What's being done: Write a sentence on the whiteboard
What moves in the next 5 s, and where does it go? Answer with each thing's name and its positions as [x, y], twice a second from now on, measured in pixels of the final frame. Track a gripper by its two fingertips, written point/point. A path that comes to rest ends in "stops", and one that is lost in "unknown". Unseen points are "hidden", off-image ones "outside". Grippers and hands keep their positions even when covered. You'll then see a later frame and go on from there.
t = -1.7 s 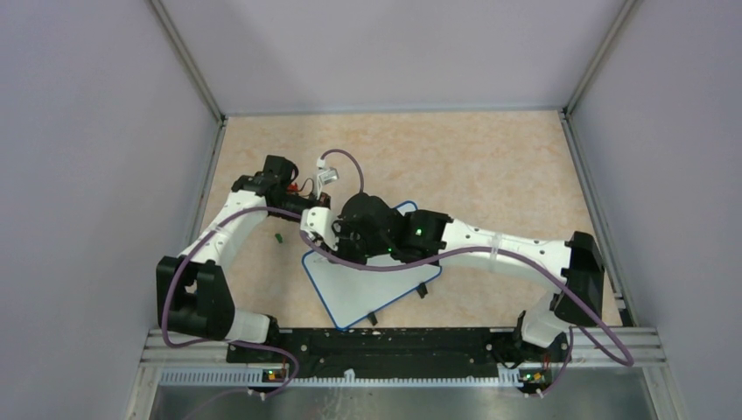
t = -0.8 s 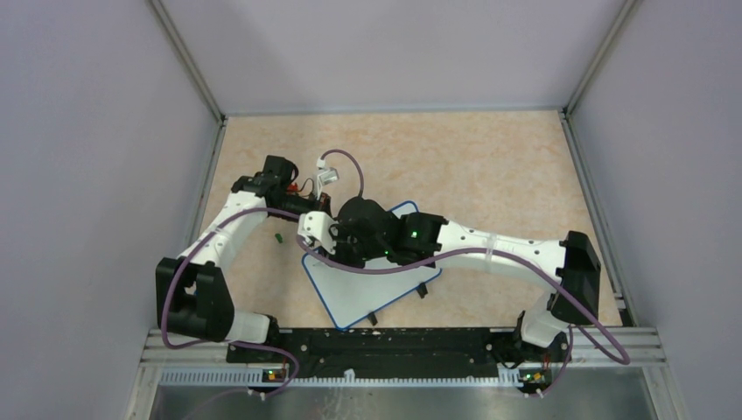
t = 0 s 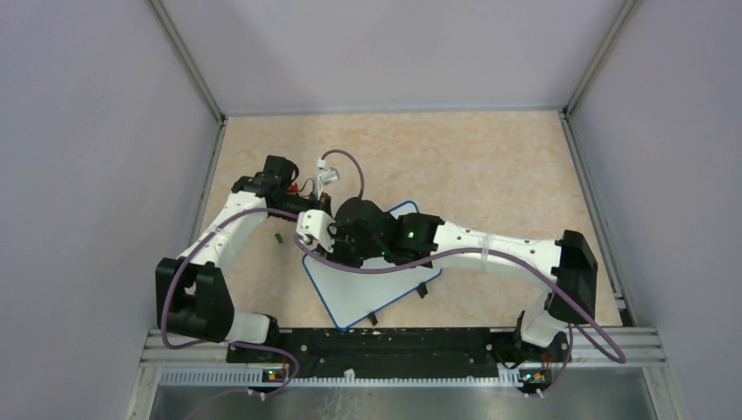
robot's right gripper: [329, 258]/[329, 257] [329, 258]/[329, 256] [331, 264]/[332, 263] [336, 277]/[336, 275] [337, 268]/[337, 266] [337, 260]/[337, 258] [336, 261]/[336, 260] [333, 270]/[333, 269] [334, 270]/[334, 269] [343, 274]/[343, 273] [337, 272]/[337, 270]

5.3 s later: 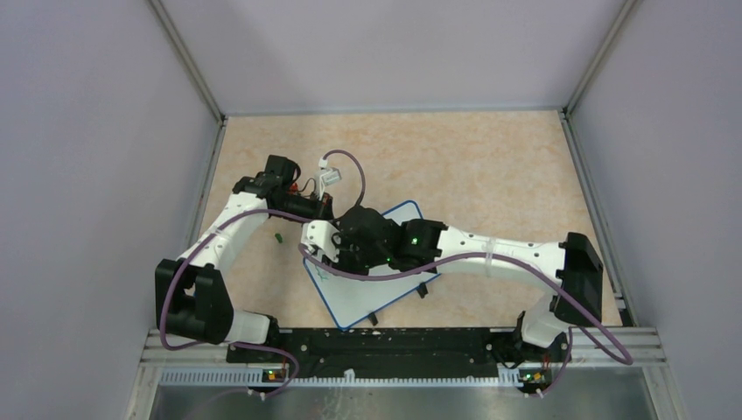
robot's right gripper: [335, 270]/[335, 268] [334, 266]/[335, 264] [336, 262]/[336, 260] [337, 260]/[337, 258] [340, 263]/[340, 261] [339, 266]/[340, 264] [346, 274]/[346, 272] [341, 263]/[341, 261] [341, 261]/[341, 260] stops

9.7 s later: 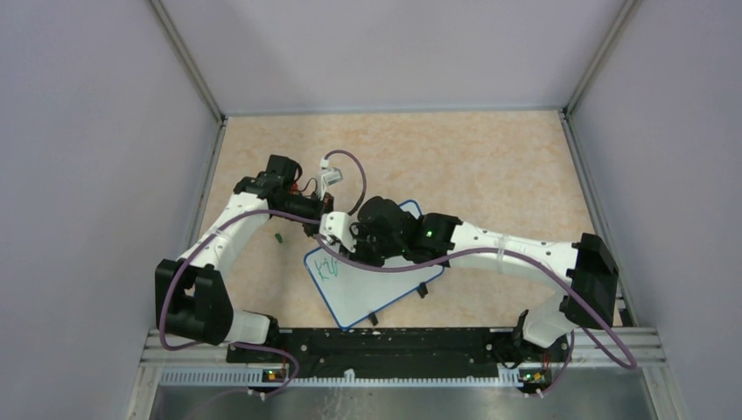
white marker with green tip: hidden hidden hidden [361, 262] [363, 258] [362, 256] [360, 256] [359, 258] [360, 260] [362, 254] [363, 246]
robot's right gripper: [352, 259]/[352, 257] [351, 257]/[351, 255] [354, 257]/[354, 255] [359, 267]/[359, 266] [361, 262]/[362, 260] [363, 257]/[363, 255] [361, 256]/[361, 254] [358, 258]/[358, 256] [361, 264]/[361, 262] [362, 257]/[362, 256] [360, 243]/[361, 241]

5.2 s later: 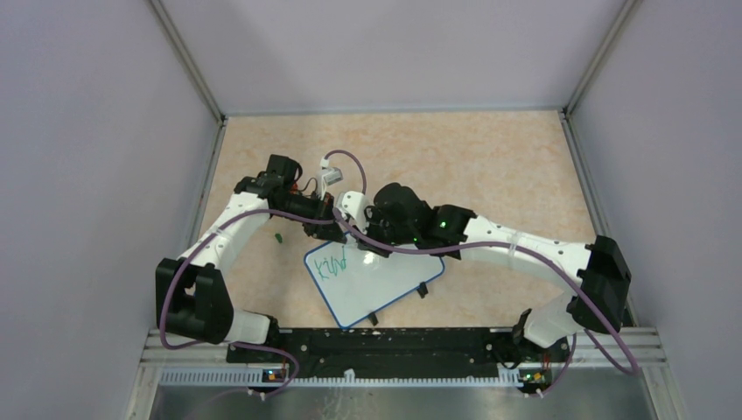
white marker with green tip: [363, 245] [365, 254] [369, 259] [373, 257] [373, 252] [371, 250] [371, 252] [372, 254] [372, 253] stops
robot's right gripper: [360, 244]/[361, 242] [363, 257]/[363, 255] [370, 265]/[370, 263] [375, 259]/[375, 257] [371, 258]/[372, 256] [368, 254]/[368, 252] [367, 252]/[367, 251] [370, 262]/[371, 260] [368, 252]/[368, 250] [372, 247]/[372, 246] [377, 260]/[377, 259]

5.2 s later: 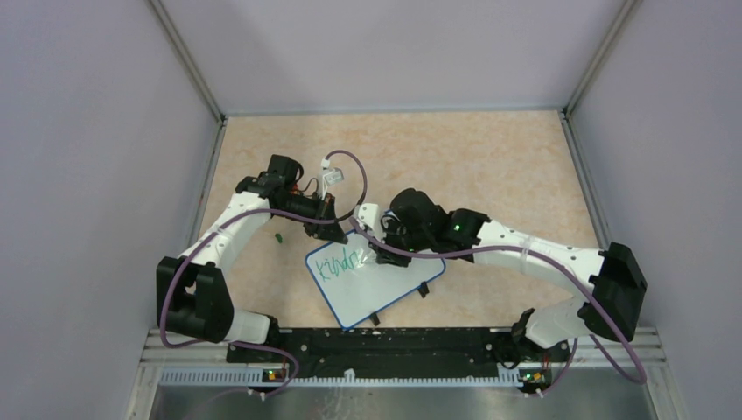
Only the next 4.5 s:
white marker with green tip: [379, 254] [380, 248] [381, 243] [378, 243] [382, 251] [384, 245] [385, 240] [384, 240] [386, 245] [390, 250]
robot's right gripper: [378, 259]/[378, 257] [379, 255]/[379, 254] [379, 243]/[379, 241] [374, 246]/[375, 244] [381, 256]/[381, 255] [382, 248]/[382, 247] [384, 242]/[385, 240] [383, 242]/[383, 241] [384, 248]/[384, 247] [389, 251]/[389, 250]

